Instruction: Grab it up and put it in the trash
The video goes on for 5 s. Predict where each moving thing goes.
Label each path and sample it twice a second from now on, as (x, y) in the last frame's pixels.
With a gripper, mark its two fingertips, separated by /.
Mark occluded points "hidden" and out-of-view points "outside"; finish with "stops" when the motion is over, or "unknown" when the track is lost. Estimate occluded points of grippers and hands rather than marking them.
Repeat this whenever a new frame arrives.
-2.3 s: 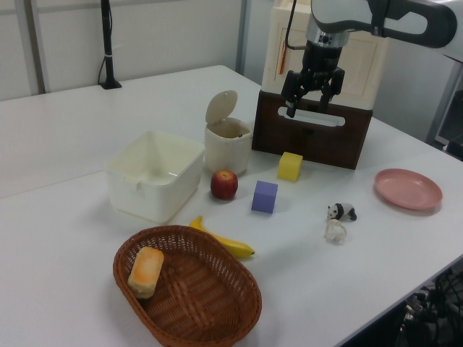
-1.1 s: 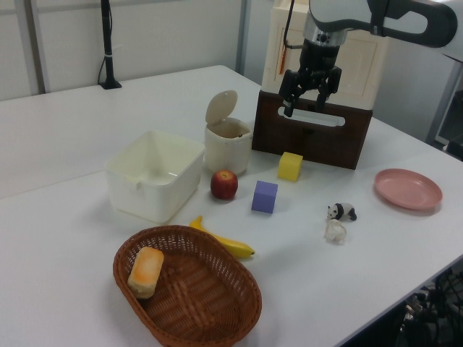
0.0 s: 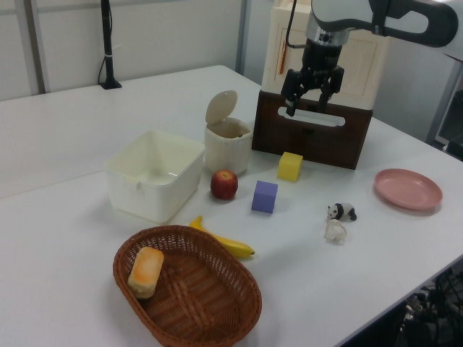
gripper: (319, 110)/(291, 115) (319, 110)/(291, 115) (320, 112)/(291, 116) (337, 122)/(307, 125) (346, 143)/(315, 144) (373, 163)/(341, 163) (379, 175)/(348, 173) (363, 191)/(333, 193) (359, 191)/(329, 193) (355, 197)/(325, 200) (351, 206)/(321, 212)

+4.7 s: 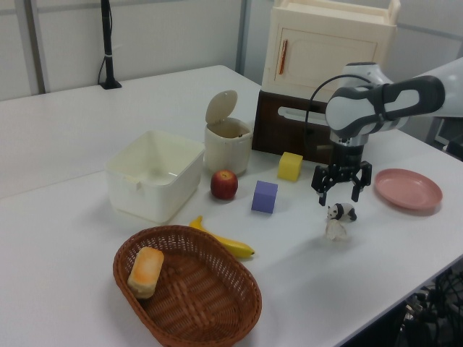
crumpled white paper ball: (335, 231) (335, 231) (335, 231) (335, 231) (335, 231) (335, 231) (335, 231) (335, 231) (335, 226) (320, 192) (299, 149)
gripper: (353, 201)/(323, 204) (349, 209)/(320, 215) (351, 210)/(321, 216) (354, 210)/(324, 215) (350, 215)/(321, 220) (345, 218)/(315, 223) (347, 223)/(318, 229) (345, 230)/(323, 236) (337, 233)/(331, 234) (322, 196)/(316, 198) (298, 147)/(292, 148)

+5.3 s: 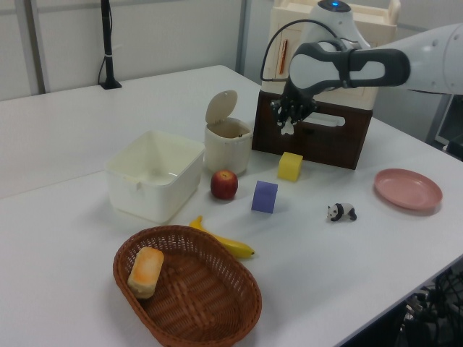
crumpled white paper ball: (287, 126) (265, 118) (249, 117) (243, 122) (240, 128) hidden hidden hidden hidden hidden hidden
gripper: (285, 130)/(279, 130) (264, 123)/(258, 124) (247, 119)/(241, 119) (240, 120)/(233, 121) (238, 128)/(231, 128) (246, 126)/(226, 128) (248, 126)/(223, 129) (252, 112)/(227, 115) (291, 107)/(263, 112) (318, 116)/(288, 123) (331, 114)/(300, 119)

